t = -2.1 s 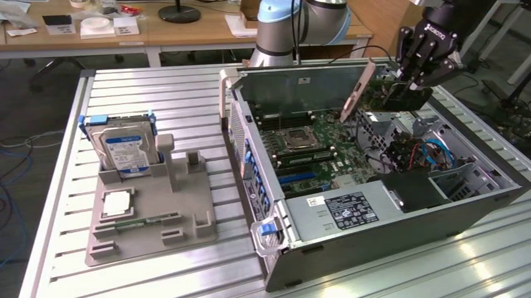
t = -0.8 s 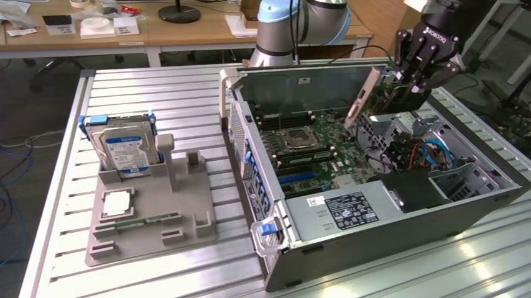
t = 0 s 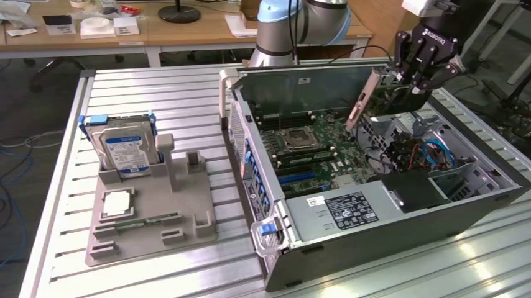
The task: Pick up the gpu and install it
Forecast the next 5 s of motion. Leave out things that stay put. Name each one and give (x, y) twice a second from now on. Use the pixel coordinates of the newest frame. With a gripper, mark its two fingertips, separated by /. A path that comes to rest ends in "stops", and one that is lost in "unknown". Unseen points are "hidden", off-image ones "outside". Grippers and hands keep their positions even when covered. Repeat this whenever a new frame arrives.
graphics card with metal bracket: (388, 97) (387, 98) (385, 99) (384, 101) (382, 102) (382, 103) (379, 106) (376, 108) (374, 108) stops
gripper: (399, 95)/(405, 101) (395, 97)/(401, 103) (392, 98)/(398, 104) (392, 98)/(398, 104) (392, 98)/(398, 104) (391, 99)/(397, 105) (388, 103)/(393, 109) (386, 105)/(391, 111) (384, 105)/(390, 111) stops

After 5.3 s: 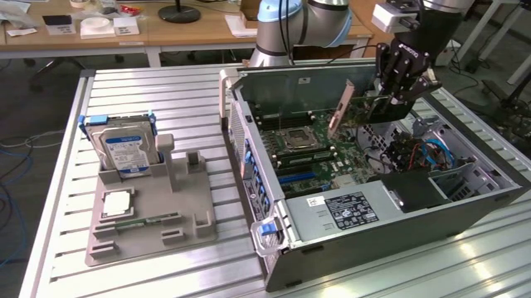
graphics card with metal bracket: (371, 108) (370, 108) (369, 108) (368, 108) (367, 110) (367, 110) (365, 111) (364, 112) (362, 112) stops
gripper: (380, 105)/(386, 111) (379, 105)/(384, 111) (378, 105)/(383, 111) (377, 105)/(383, 111) (376, 106)/(381, 112) (376, 106)/(381, 112) (373, 108)/(378, 114) stops

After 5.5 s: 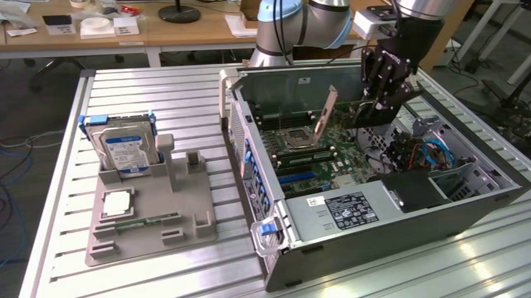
gripper: (366, 110)/(371, 116) (365, 112)/(370, 118) (365, 112)/(370, 118) (365, 112)/(370, 118) (364, 114)/(369, 120) (363, 116)/(368, 122) (363, 116)/(368, 122) (362, 117)/(367, 123) stops

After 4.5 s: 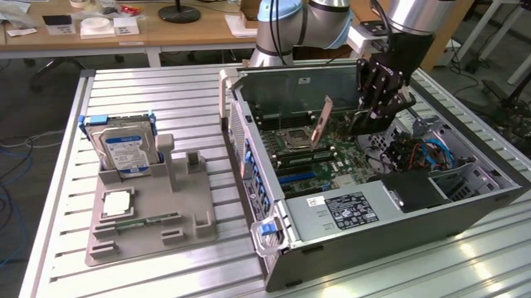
graphics card with metal bracket: (352, 122) (351, 123) (351, 125) (350, 125) (350, 126) (349, 127) (348, 128) (348, 129) stops
gripper: (361, 118)/(366, 124) (361, 120)/(366, 126) (361, 120)/(365, 126) (361, 120)/(365, 126) (361, 120)/(365, 127) (360, 122)/(364, 128) (359, 124)/(363, 130) (358, 125)/(363, 131) (357, 125)/(361, 131) stops

